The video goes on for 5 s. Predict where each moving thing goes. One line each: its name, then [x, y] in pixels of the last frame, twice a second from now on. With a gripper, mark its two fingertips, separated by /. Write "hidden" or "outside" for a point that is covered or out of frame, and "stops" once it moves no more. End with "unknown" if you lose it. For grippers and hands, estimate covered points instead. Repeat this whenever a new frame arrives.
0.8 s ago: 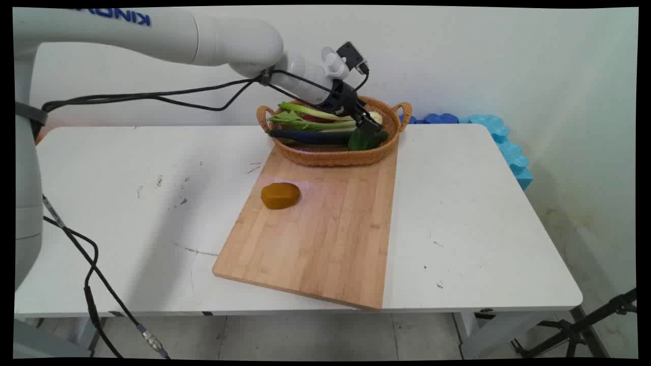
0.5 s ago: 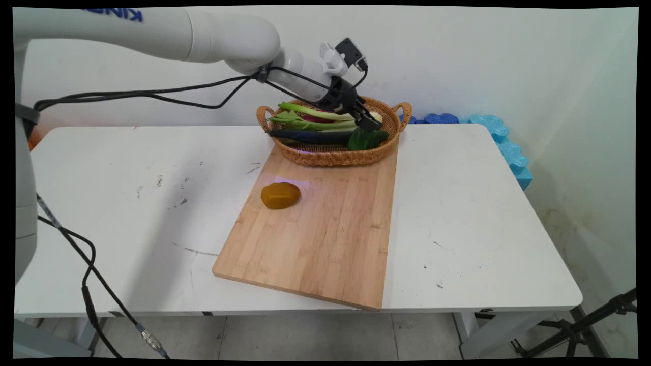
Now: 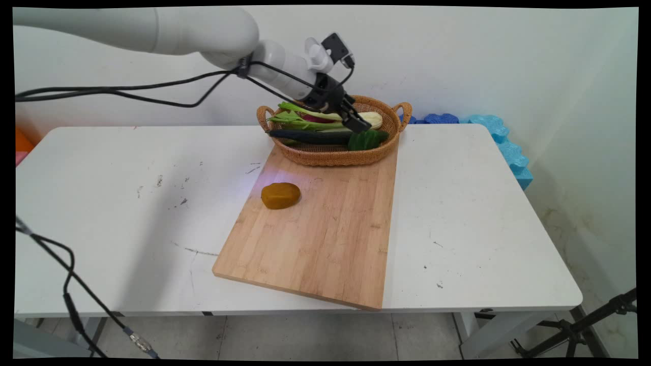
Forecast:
brown potato: [281, 195] [281, 195] [281, 195] [281, 195] [281, 195] [281, 195] [283, 192] [294, 171] [310, 145] [324, 123] [331, 114]
black robot gripper: [367, 129]/[355, 103] [342, 138]/[332, 111] [316, 161]/[307, 133] [297, 186]/[290, 157] [290, 201]/[284, 172] [290, 204]/[286, 183] [292, 201]/[288, 182] [303, 180]/[298, 161] [320, 153]/[314, 135] [334, 131]/[328, 114] [340, 122]/[334, 105]

